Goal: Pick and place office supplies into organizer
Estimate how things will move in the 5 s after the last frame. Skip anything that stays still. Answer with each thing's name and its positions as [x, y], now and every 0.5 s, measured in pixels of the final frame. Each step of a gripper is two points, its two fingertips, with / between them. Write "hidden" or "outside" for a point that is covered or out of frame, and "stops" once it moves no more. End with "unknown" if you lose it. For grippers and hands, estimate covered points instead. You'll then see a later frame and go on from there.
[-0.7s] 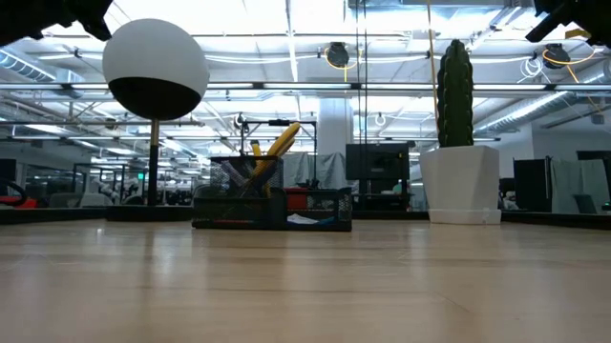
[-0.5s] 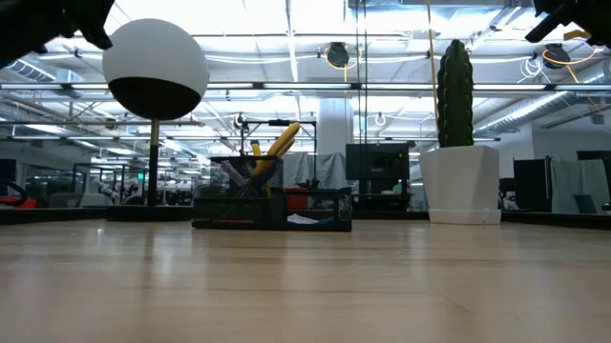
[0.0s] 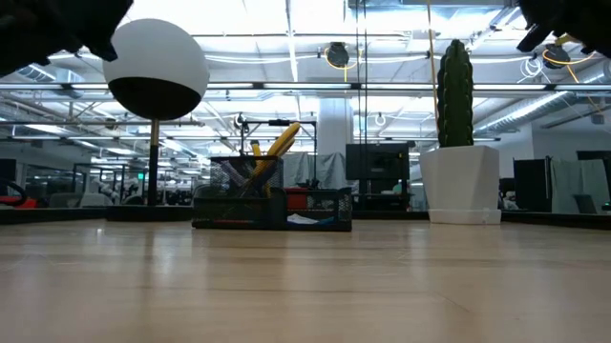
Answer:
robot's left gripper: outside [147, 42]/[136, 35] [153, 75]/[144, 72] [153, 82]/[143, 80] [154, 83]/[144, 82] [154, 80]/[145, 75] stops
robot's right gripper: outside [474, 61]/[470, 64] [473, 92]/[469, 94] [474, 104]/[470, 105] stops

